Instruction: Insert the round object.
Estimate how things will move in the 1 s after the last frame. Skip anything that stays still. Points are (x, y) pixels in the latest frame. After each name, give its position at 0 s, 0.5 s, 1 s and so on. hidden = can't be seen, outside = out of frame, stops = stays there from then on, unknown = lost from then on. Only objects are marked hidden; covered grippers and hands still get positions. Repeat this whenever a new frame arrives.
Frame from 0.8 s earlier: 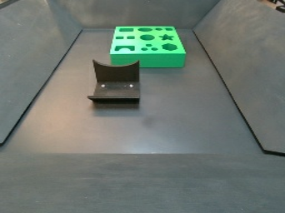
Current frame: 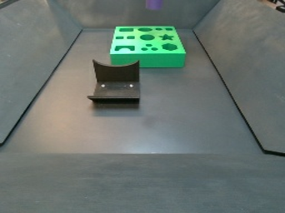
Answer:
purple cylinder: (155, 0) (156, 6) (150, 20)

